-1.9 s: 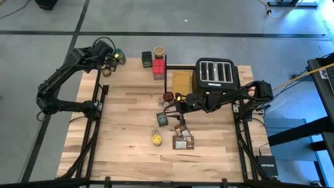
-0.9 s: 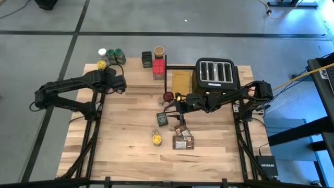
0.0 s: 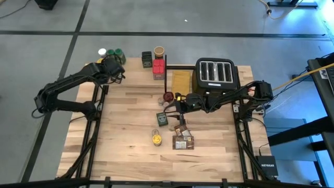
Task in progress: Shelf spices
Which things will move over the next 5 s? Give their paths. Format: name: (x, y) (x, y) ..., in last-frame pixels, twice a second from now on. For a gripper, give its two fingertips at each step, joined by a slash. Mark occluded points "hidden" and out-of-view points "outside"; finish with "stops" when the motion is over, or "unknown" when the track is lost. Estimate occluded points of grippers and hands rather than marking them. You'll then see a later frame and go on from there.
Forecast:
yellow-lid jar of brown spice: (157, 140) (157, 140) (157, 140) (157, 140) (157, 140) (157, 140) (156, 137) (155, 131) (146, 116) (130, 94) hidden
small clear shaker: (155, 133) (155, 133) (155, 133) (155, 133) hidden hidden hidden hidden hidden (151, 119) (151, 119)
robot's left gripper: (102, 70)/(111, 73) (101, 67)/(110, 70) (115, 74)/(123, 79) (150, 105)/(151, 114) (161, 127)/(160, 136) (160, 135)/(158, 144) (159, 133)/(157, 143) (159, 133)/(159, 140) (150, 113)/(152, 121) (125, 82)/(131, 87) (105, 71)/(113, 73)
robot's right gripper: (167, 116)/(166, 108) (167, 116)/(166, 108) (167, 116)/(166, 108) (167, 116)/(166, 108) (168, 121)/(166, 113) stops

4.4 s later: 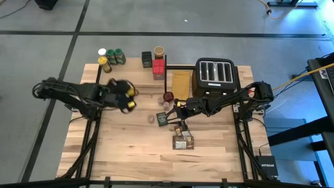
yellow-lid jar of brown spice: (130, 94) hidden hidden hidden hidden (112, 88) (114, 118) hidden hidden hidden hidden
robot's left gripper: (131, 88)/(136, 94) (107, 71)/(115, 74) (101, 69)/(109, 72) (102, 69)/(110, 72) (100, 69)/(109, 72) (99, 66)/(109, 70) (115, 75)/(123, 80) (128, 110)/(133, 119) (120, 125)/(124, 133) (113, 123)/(117, 130) (113, 122)/(117, 129)

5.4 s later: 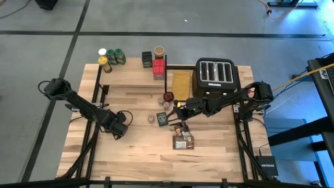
yellow-lid jar of brown spice: hidden hidden (123, 96) (117, 81) (113, 79) (109, 76) (108, 76) (110, 76) (110, 76) (110, 75) (107, 74)
robot's left gripper: (114, 122)/(119, 129) (123, 118)/(128, 123) (123, 89)/(129, 92) (113, 73)/(120, 75) (107, 73)/(114, 72) (104, 72)/(112, 71) (103, 72)/(112, 70) (105, 66)/(115, 66) (105, 58)/(116, 60) (123, 74)/(130, 81) (114, 69)/(120, 76)

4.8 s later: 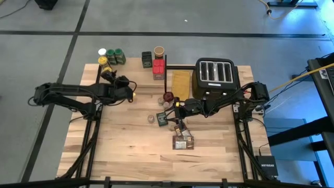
dark green spice tin: (162, 119) (162, 119) (162, 119) (162, 119) (162, 119) (162, 119) (162, 119) (162, 119) (162, 119) (161, 121) (161, 128)
robot's left gripper: (117, 70)/(124, 76) (110, 70)/(116, 76) (108, 71)/(114, 77) (113, 71)/(120, 77) (130, 94)/(136, 103) (132, 100)/(137, 108) stops
robot's right gripper: (166, 120)/(165, 111) (166, 120)/(165, 111) (166, 120)/(165, 111) (166, 118)/(165, 110) (167, 116)/(167, 108) (168, 121)/(167, 112) (165, 125)/(164, 117) (160, 121)/(160, 113) (163, 124)/(162, 116) (162, 124)/(161, 116) (164, 133)/(162, 125)

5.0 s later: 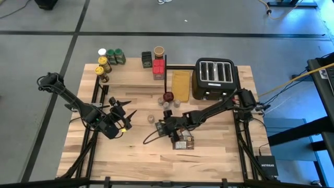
dark green spice tin: (161, 128) (165, 134) (165, 134) (164, 132) stops
robot's left gripper: (132, 102)/(137, 110) (133, 104)/(138, 112) (153, 118)/(156, 127) (159, 118)/(162, 126) (159, 118)/(161, 127) (155, 115)/(158, 123) (157, 115)/(160, 123) (157, 117)/(160, 125) stops
robot's right gripper: (164, 133)/(162, 125) (169, 138)/(167, 130) (172, 138)/(171, 130) (171, 136)/(170, 128) (171, 137)/(170, 129) stops

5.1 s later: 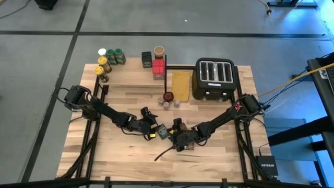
dark green spice tin: (163, 132) (162, 130) (160, 127) (158, 125) (158, 124) (158, 124) (159, 125) (159, 126) hidden hidden hidden
robot's left gripper: (158, 117)/(161, 125) (157, 116)/(160, 124) (154, 115)/(157, 123) (153, 116)/(156, 123) (151, 115)/(155, 123) (151, 118)/(154, 126) (156, 123)/(159, 130) (157, 125)/(159, 133) (163, 121)/(161, 131) (162, 124)/(160, 131) (159, 112)/(159, 116)
robot's right gripper: (168, 137)/(168, 129) (168, 137)/(167, 129) (165, 132)/(165, 124) (160, 124)/(161, 117) (162, 122)/(163, 114) (165, 124)/(167, 117) (162, 121)/(163, 113) (166, 117)/(167, 109) (181, 120)/(182, 112) (184, 120)/(186, 112) (183, 117)/(185, 109)

